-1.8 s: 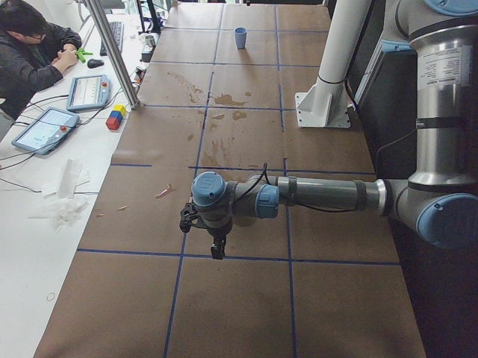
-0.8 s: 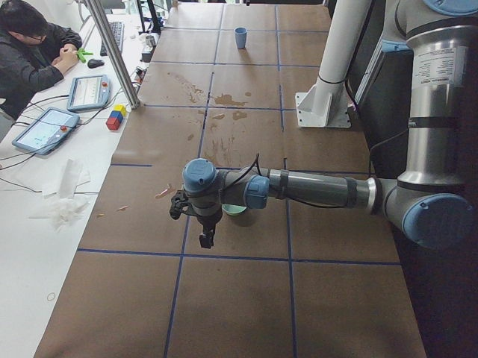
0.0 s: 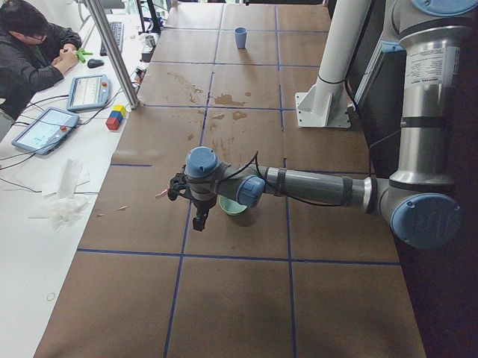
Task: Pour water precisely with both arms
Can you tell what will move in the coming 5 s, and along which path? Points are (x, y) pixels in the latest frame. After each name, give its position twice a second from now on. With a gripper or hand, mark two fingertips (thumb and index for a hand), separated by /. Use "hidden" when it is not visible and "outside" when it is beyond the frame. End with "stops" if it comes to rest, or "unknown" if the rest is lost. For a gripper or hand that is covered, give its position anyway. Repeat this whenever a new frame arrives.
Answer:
light green bowl: (234, 204) (234, 204) (234, 204) hidden hidden hidden (214, 130) (220, 117) (227, 103) (230, 99) (231, 102)
hand on the right: (65, 51)/(72, 55) (65, 51)/(72, 55) (65, 52)/(71, 57) (65, 55)/(70, 61) (66, 58)/(69, 65) stops
robot's left gripper: (201, 227)/(209, 205) (218, 222)/(222, 201) (231, 225)/(234, 205) (233, 222)/(236, 208) (235, 210)/(236, 209) (224, 178)/(224, 177) (217, 138)/(217, 137) (231, 115)/(231, 115) (235, 109)/(235, 108) (233, 110)/(233, 109) (229, 116)/(228, 107)

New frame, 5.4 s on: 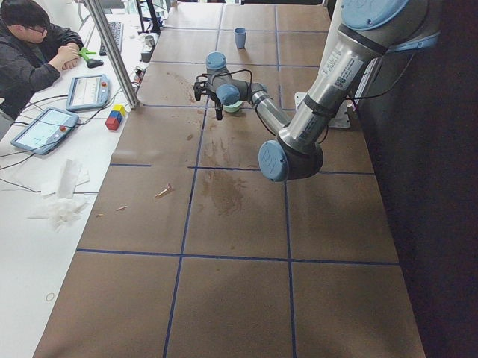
hand on the left: (75, 48)/(79, 54) (75, 49)/(80, 55) (75, 49)/(80, 55) (75, 48)/(80, 54) (75, 46)/(79, 53) (75, 47)/(79, 53) (75, 48)/(79, 54) (72, 48)/(76, 53) (69, 48)/(72, 53) stops
robot's right gripper: (244, 7)/(241, 2) (244, 7)/(241, 2) (241, 14)/(240, 8) (243, 25)/(243, 19) (250, 33)/(249, 26) (250, 40)/(248, 33) (247, 43)/(246, 36) (243, 44)/(243, 36) (241, 44)/(240, 36) stops

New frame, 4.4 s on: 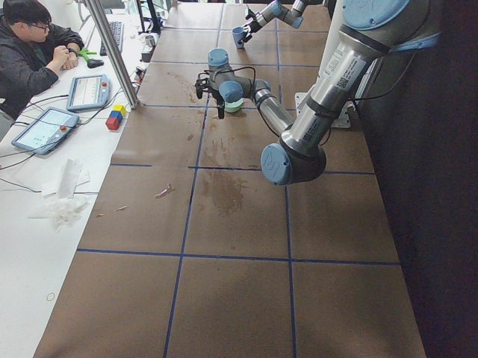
blue cup: (239, 37) (238, 36) (236, 34) (232, 36) (225, 44) (227, 52) (228, 59) hidden hidden hidden hidden
robot's right gripper: (240, 45)/(239, 37) (239, 44)/(238, 37) (237, 42)/(236, 35) (234, 43)/(232, 35) (227, 54)/(223, 45) (225, 62)/(221, 52) (228, 78)/(225, 66) (230, 82)/(227, 69) (229, 80)/(225, 67) stops

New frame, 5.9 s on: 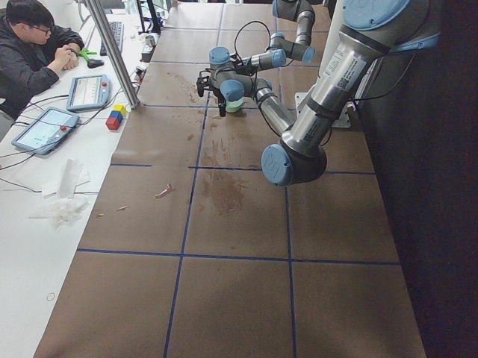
robot's right gripper: (227, 80)/(222, 67) (228, 80)/(222, 67) (228, 80)/(222, 67) (228, 80)/(223, 67) (227, 79)/(223, 65) (228, 79)/(224, 65) (228, 74)/(226, 62) (229, 65)/(228, 55) (231, 57)/(231, 49) (231, 47)/(231, 39) (227, 45)/(227, 37)

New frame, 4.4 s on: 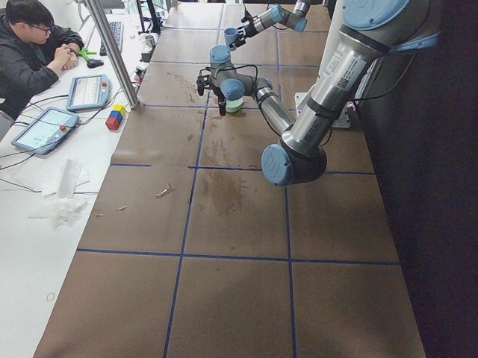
robot's right gripper: (232, 49)/(232, 41) (227, 46)/(228, 38) (227, 43)/(228, 35) (229, 44)/(229, 37) (230, 45)/(230, 38) (230, 46)/(230, 38) (231, 46)/(231, 38) (232, 44)/(233, 36) (235, 43)/(234, 36) (240, 42)/(240, 35) (248, 37)/(246, 32)

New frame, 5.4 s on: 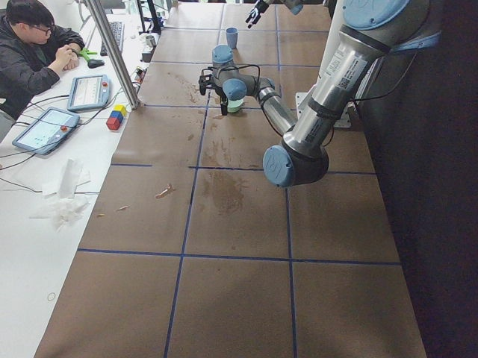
light green bowl: (232, 104) (232, 103) (231, 103) (231, 103) (231, 103) (231, 103) (230, 102) (228, 99) (226, 96) (214, 106) (201, 117)
robot's left gripper: (224, 115)/(224, 100) (224, 115)/(224, 100) (227, 113)/(226, 98) (230, 109)/(229, 94) (233, 110)/(231, 97) (234, 115)/(232, 102) (235, 114)/(233, 106) (234, 110)/(234, 110) (230, 106)/(230, 106) (219, 108)/(219, 108) (202, 126)/(202, 126)
robot's right gripper: (249, 29)/(247, 24) (247, 15)/(245, 10) (247, 11)/(245, 7) (244, 4)/outside (241, 1)/outside stops

